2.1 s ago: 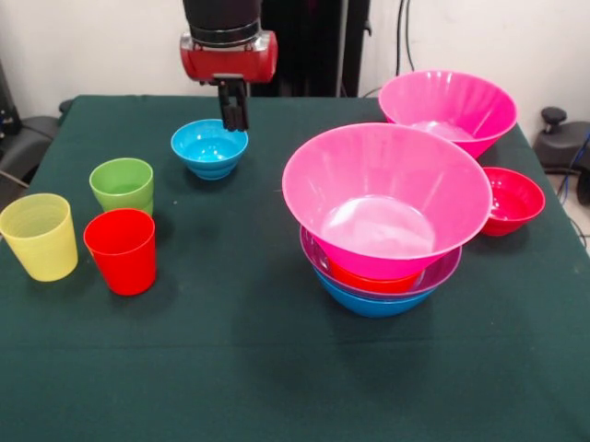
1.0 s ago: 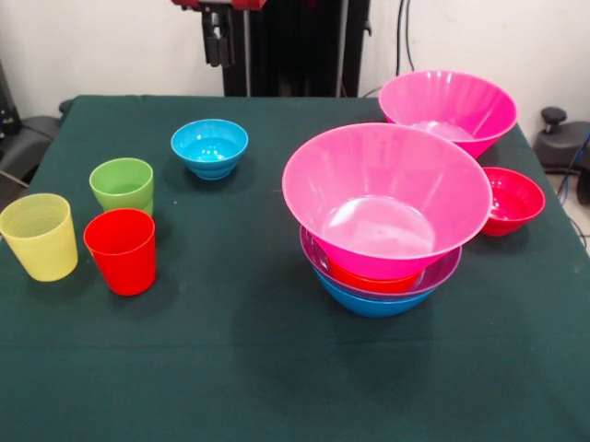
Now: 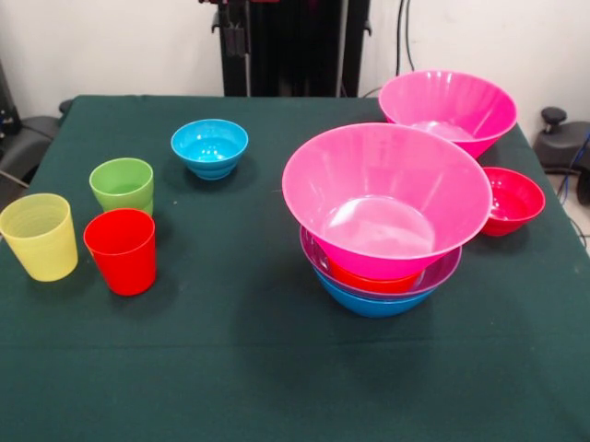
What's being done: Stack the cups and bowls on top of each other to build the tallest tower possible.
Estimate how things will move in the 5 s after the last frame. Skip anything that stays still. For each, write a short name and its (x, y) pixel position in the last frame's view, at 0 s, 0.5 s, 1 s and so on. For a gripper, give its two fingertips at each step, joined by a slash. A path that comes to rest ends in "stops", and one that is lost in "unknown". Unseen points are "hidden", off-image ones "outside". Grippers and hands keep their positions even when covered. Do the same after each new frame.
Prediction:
gripper: (241, 55)/(241, 55) (248, 51)/(248, 51) (261, 41)/(236, 40) (262, 31)/(225, 29) (290, 13)/(254, 12) outside outside/(370, 0) (422, 15)/(386, 19) (450, 20)/(416, 24) (454, 35)/(419, 38) (411, 54)/(375, 54)

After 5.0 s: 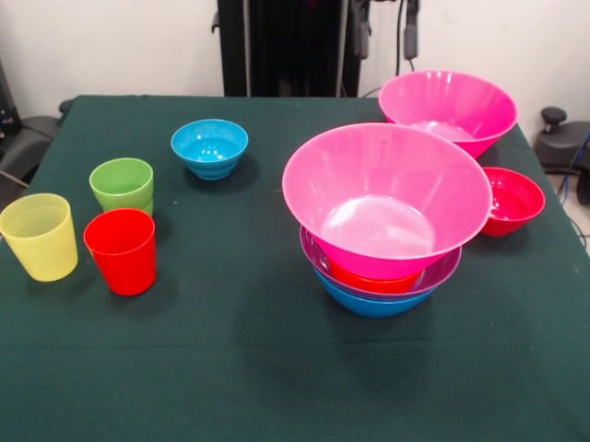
gripper: (407, 56)/(371, 55) (373, 77)/(339, 74) (347, 104)/(317, 103) (357, 87)/(331, 89) (370, 89)/(343, 93) (372, 64)/(345, 69) (374, 67)/(347, 71) (384, 81)/(357, 86) (392, 86)/(364, 90) (394, 93)/(367, 98) (395, 111)/(368, 116)

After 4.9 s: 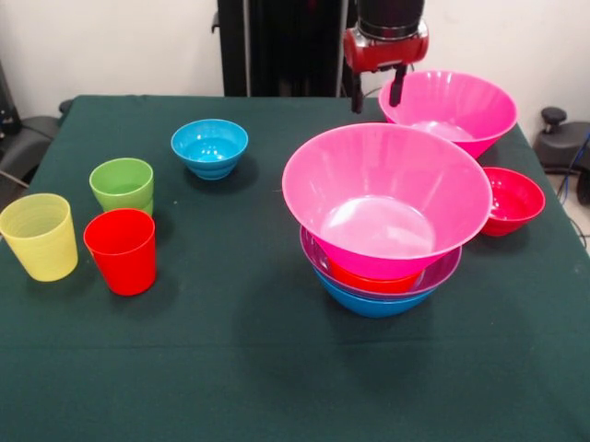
gripper: (396, 106)/(369, 111) (394, 124)/(368, 129) (381, 133)/(354, 139) (383, 133)/(356, 138) (384, 130)/(355, 136) (388, 107)/(358, 113) (393, 95)/(363, 100) (411, 96)/(383, 103) (433, 108)/(406, 116) (418, 145)/(395, 152) (412, 156)/(389, 162)

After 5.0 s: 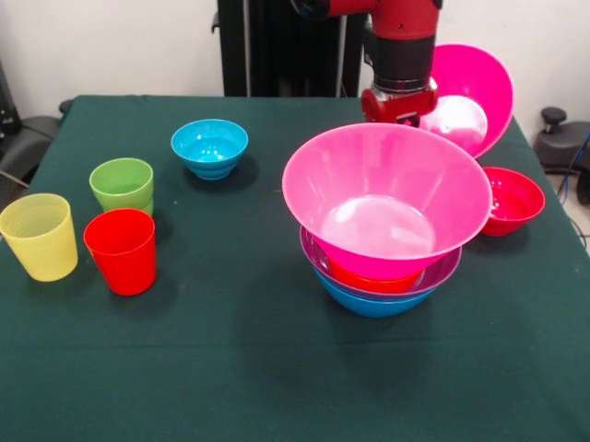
large pink bowl: (443, 106) (443, 107) (443, 120) (451, 64) (466, 11) (480, 13) (473, 66) (455, 127) (372, 117) (341, 99) (354, 90)
gripper: (411, 156)/(389, 162) (410, 156)/(388, 162) (393, 121)/(389, 121) (392, 31)/(392, 31) outside outside (391, 55)/(391, 55) (349, 108)/(349, 108) (261, 91)/(261, 91) (233, 71)/(233, 71) (258, 61)/(258, 61)

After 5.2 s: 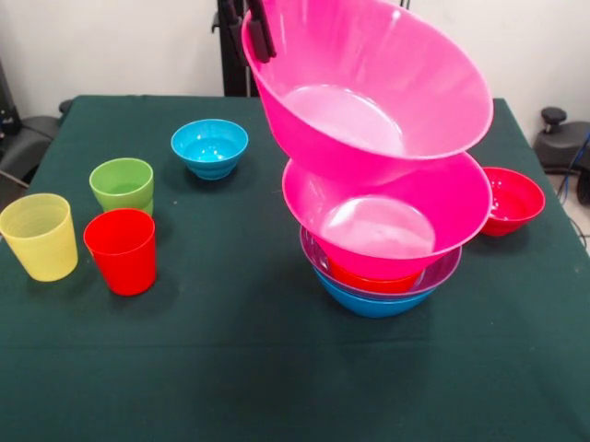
large pink bowl: (364, 87) (380, 85) (399, 84) (399, 99) (372, 134) (371, 117) (377, 117) (386, 131) (394, 137) (392, 138) (391, 143)
gripper: (260, 61)/(260, 61) (276, 62)/(276, 62) (299, 57)/(299, 57) (308, 79)/(308, 79) (275, 108)/(275, 108) (287, 100)/(287, 100) (293, 102)/(293, 102) (302, 120)/(302, 120) (309, 125)/(309, 125) stops

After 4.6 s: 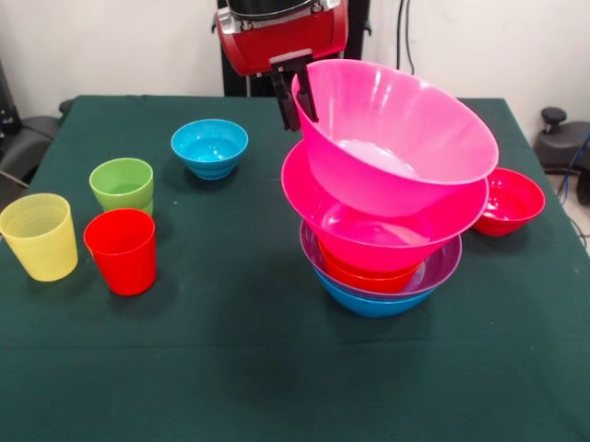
large pink bowl: (392, 138) (390, 144) (385, 171) (383, 177) (386, 185) stops
gripper: (307, 125)/(307, 125) (309, 125)/(306, 126) (329, 120)/(287, 131) (331, 116)/(288, 126) outside/(222, 4) outside outside outside (96, 20)/(41, 27) (161, 51)/(110, 59) (186, 61)/(138, 67)

